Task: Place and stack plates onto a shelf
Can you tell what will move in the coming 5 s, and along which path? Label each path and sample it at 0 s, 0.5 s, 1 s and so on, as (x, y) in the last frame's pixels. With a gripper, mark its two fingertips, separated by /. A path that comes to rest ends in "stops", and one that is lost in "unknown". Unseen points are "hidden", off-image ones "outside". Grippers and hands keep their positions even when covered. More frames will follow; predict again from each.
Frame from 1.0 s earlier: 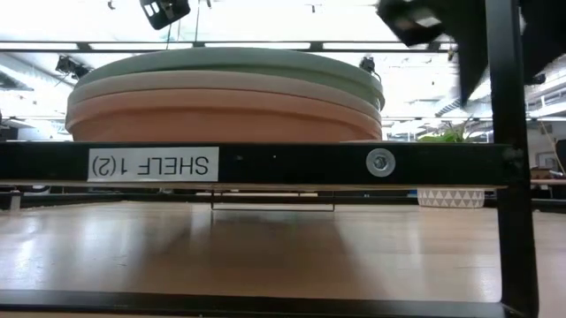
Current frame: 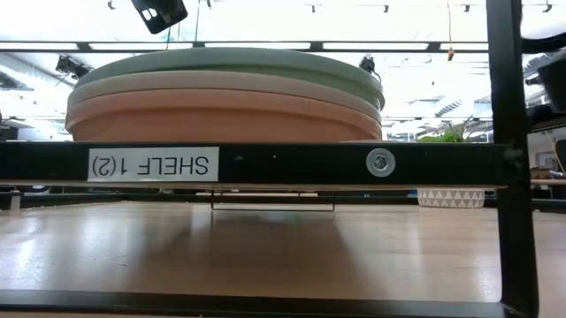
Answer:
pink plate: hidden (517, 51) (374, 23) (308, 39) (263, 65) (226, 86) (226, 86) (224, 81) stops
robot's left gripper: (174, 9)/outside (168, 6)/outside (126, 14)/(106, 2) outside outside (88, 16)/(68, 1) (88, 62)/(68, 51) (88, 55)/(69, 42) (100, 45)/(88, 37) (93, 20)/(92, 20) outside
robot's right gripper: outside (501, 96)/(501, 96) (362, 56)/(362, 56) (279, 89)/(279, 89) (282, 76)/(283, 86) (302, 36)/(298, 47) (318, 80)/(314, 89) (319, 73)/(314, 82) (376, 60)/(371, 68) (420, 48)/(415, 55) (447, 51)/(441, 55)

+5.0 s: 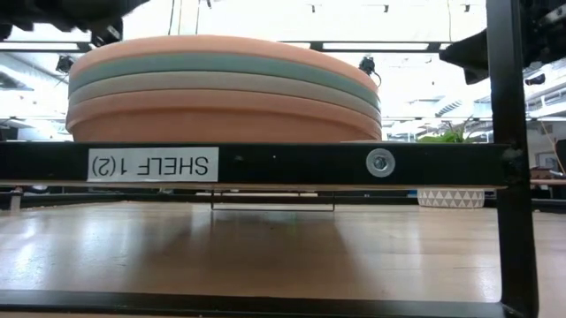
robot's left gripper: outside (190, 31)/(190, 30) (199, 58)/(199, 58) (173, 86)/(173, 86) (149, 75)/(149, 75) (118, 58)/(118, 58) (96, 40)/(92, 37) stops
robot's right gripper: (445, 49)/(440, 54) (464, 51)/(459, 55) (461, 57)/(456, 62) (452, 45)/(450, 50) (448, 49)/(447, 52) (442, 72)/(442, 73) (444, 65)/(443, 67) stops

